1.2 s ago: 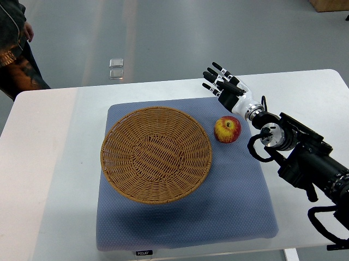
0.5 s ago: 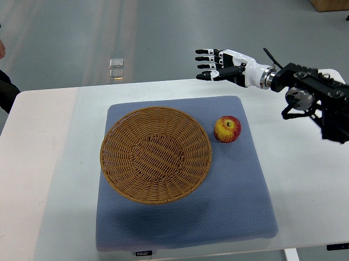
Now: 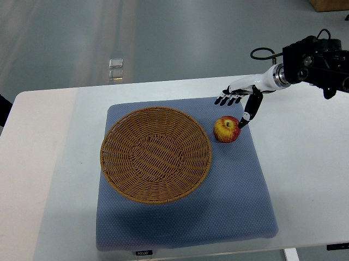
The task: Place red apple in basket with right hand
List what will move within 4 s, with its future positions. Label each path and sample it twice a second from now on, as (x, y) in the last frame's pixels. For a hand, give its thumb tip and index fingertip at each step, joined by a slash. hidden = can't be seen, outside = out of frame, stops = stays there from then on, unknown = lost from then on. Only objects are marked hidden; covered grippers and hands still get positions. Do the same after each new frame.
red apple: (227, 129) (227, 129) (218, 121) (201, 108) (170, 110) (141, 145) (148, 152) stops
black and white robot hand: (240, 127)/(215, 103) (239, 136)/(216, 112) (229, 132)/(206, 109) (212, 119)/(190, 97) (182, 120)/(158, 98) (155, 154)/(129, 131) (161, 160)/(136, 140) (175, 124)/(159, 102) (196, 62)/(196, 38)

